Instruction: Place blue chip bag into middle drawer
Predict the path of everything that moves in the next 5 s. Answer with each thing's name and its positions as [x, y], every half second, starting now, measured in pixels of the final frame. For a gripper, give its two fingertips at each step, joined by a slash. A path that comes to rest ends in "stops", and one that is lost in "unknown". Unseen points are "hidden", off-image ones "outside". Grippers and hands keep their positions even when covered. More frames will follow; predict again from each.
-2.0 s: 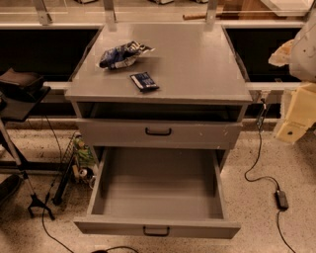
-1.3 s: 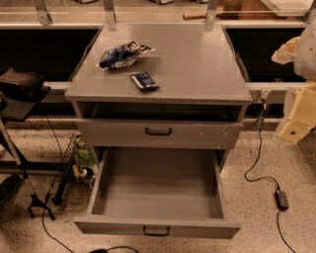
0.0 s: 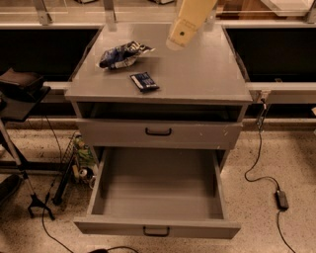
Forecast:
robot gripper with yellow fingers: [174, 47]/[189, 2] [153, 52]/[171, 5] [114, 60]/[139, 14] [79, 63]/[113, 22] [73, 59]/[111, 24] [76, 60]/[114, 27] [80, 60]/[118, 30] [92, 62]/[126, 34] [104, 63]/[134, 39] [100, 59]/[133, 39] [97, 55]/[132, 40]

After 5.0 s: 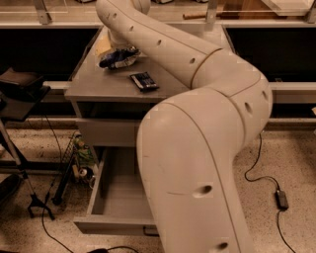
blue chip bag: [123, 55] [122, 55] [119, 56] [113, 54] [115, 50] [119, 42] [129, 34] [143, 31] [149, 46] [145, 92] [139, 129]
robot gripper with yellow fingers: [97, 55]/[132, 40] [94, 57]/[130, 44] [96, 63]/[128, 52] [102, 59]/[117, 52] [106, 54]/[114, 49] [112, 47]/[119, 42] [122, 38]/[130, 33] [135, 37]/[142, 31] [141, 54]/[149, 46] [141, 101]/[147, 93] [135, 139]/[140, 130]

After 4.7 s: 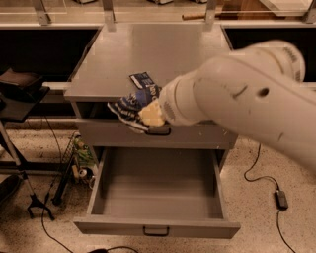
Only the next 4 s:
blue chip bag: [144, 108] [136, 140] [127, 172] [124, 177] [121, 180] [130, 183] [138, 179] [147, 179] [160, 191]
robot gripper with yellow fingers: [141, 117]/[146, 108] [133, 149]/[138, 141] [124, 181]/[129, 174] [120, 182]/[125, 176] [116, 182]/[121, 177] [124, 185]/[130, 180] [132, 180]/[138, 176] [135, 174]/[151, 169] [132, 165]/[173, 157]

